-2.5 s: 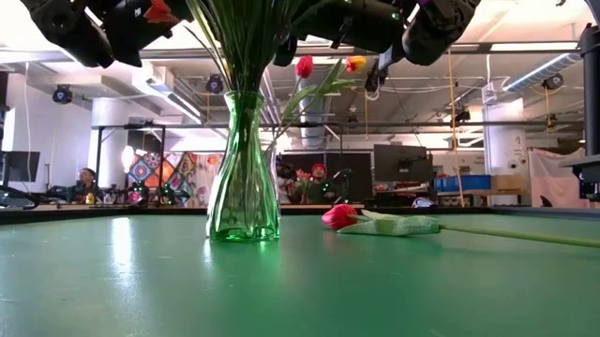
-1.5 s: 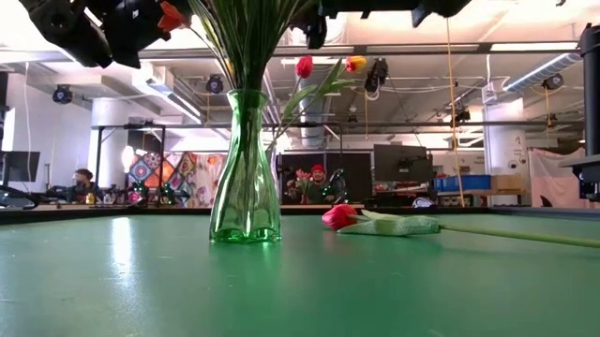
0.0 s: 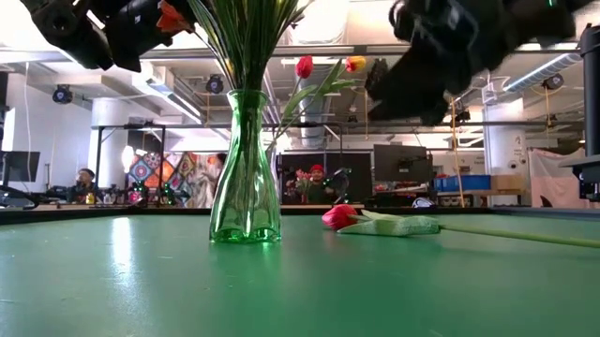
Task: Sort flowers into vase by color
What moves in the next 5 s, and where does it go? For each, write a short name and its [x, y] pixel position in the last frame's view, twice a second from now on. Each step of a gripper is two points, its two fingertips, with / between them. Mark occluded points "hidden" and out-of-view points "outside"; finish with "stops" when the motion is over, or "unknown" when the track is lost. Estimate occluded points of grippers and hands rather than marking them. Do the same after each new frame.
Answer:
robot's left gripper: outside outside outside outside outside outside [242, 8]/outside [237, 2]/[236, 2] [236, 9]/[236, 9] [244, 26]/[244, 26] [242, 42]/[242, 42]
robot's right gripper: [371, 92]/[370, 111] [294, 131]/[298, 147] [241, 130]/[256, 148] [239, 134]/[244, 140] [239, 135]/[245, 142] stops

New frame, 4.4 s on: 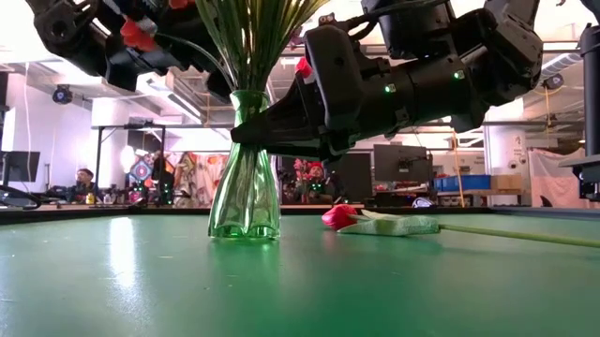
robot's left gripper: [242, 20]/[242, 20] [242, 39]/[242, 39] [241, 34]/[231, 23] [228, 16]/outside [234, 24]/[217, 4] [228, 11]/[228, 11] [231, 26]/[231, 26] [236, 24]/[221, 8] [234, 26]/[209, 0] stops

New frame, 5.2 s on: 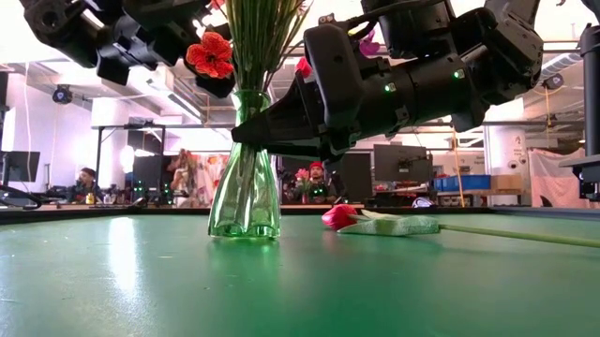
robot's left gripper: [235, 26]/outside [239, 26]/outside [230, 32]/[207, 5] [214, 43]/[181, 6] [208, 57]/[176, 20] [208, 59]/[176, 23] [209, 61]/[178, 25] [210, 62]/[179, 27] [211, 71]/[184, 37] [203, 79]/[177, 45] [163, 116]/[142, 87]
robot's right gripper: [241, 141]/[246, 148] [241, 141]/[246, 147] [241, 146]/[250, 157] [239, 141]/[251, 157] [240, 141]/[252, 158] [261, 144]/[272, 160] [269, 158]/[279, 173] [292, 167]/[302, 180] [316, 165]/[323, 178] [405, 187]/[407, 193] [429, 195]/[443, 210]

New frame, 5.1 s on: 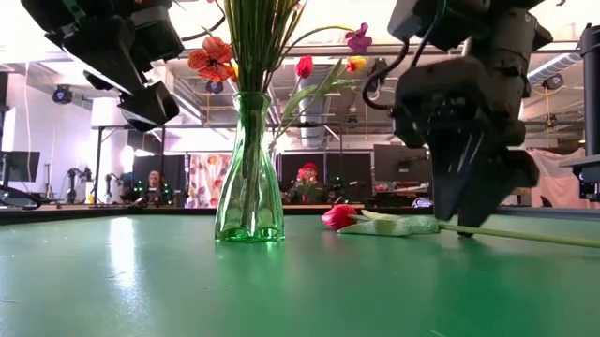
red tulip: [437, 227] [437, 227] [443, 226] [436, 209] [434, 130] [381, 92] [332, 64] [305, 49] [293, 41] [288, 42] [287, 47]
robot's left gripper: [160, 119]/[139, 92] [142, 105]/[121, 78] [148, 76]/[128, 50] [150, 67]/[131, 43] [157, 63]/[137, 40] [164, 61]/[146, 39] [171, 53]/[154, 34] [180, 62]/[170, 48] [182, 63]/[173, 50] stops
robot's right gripper: [443, 211]/[462, 226] [419, 203]/[442, 221] [418, 243]/[433, 243] [445, 227]/[446, 227] [414, 122]/[414, 122] [362, 80]/[363, 80] [324, 30]/[324, 31] [304, 20]/[304, 20] [305, 19]/[305, 19] [288, 26]/[288, 26] [292, 37]/[292, 37]

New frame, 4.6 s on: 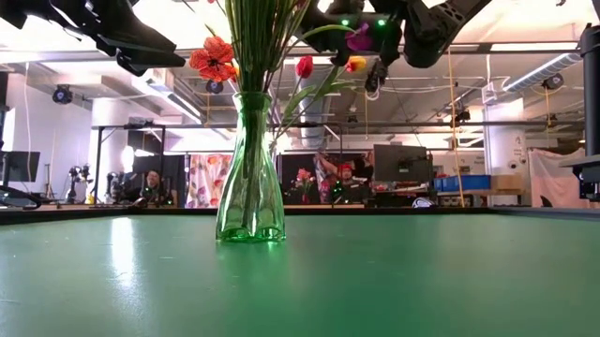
red tulip: [288, 42] [286, 49] [285, 56] [283, 78] [282, 112] [287, 110] stops
robot's left gripper: [183, 62]/[175, 50] [183, 62]/[175, 50] [183, 63]/[175, 51] [184, 63]/[175, 50] [184, 60]/[175, 46] outside outside [123, 10]/outside [134, 55]/[109, 37] [142, 69]/[126, 57] [143, 75]/[127, 63]
robot's right gripper: [288, 25]/[288, 26] [292, 40]/[292, 40] [289, 41]/[290, 41] [270, 47]/[281, 54] [262, 45]/[278, 53] outside outside outside outside/[434, 1] [427, 28]/[420, 43] [419, 21]/[414, 36]

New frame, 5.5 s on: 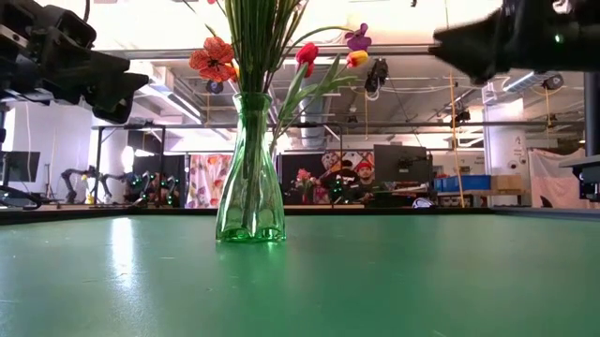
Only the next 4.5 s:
robot's left gripper: [144, 80]/[129, 68] [145, 83]/[129, 71] [146, 89]/[130, 78] [146, 94]/[131, 83] stops
robot's right gripper: [433, 29]/[428, 43] [470, 87]/[454, 94] [509, 75]/[479, 89] [509, 75]/[479, 93] [509, 75]/[479, 93] [503, 48]/[476, 75] [501, 52]/[474, 76] [502, 82]/[473, 93] stops

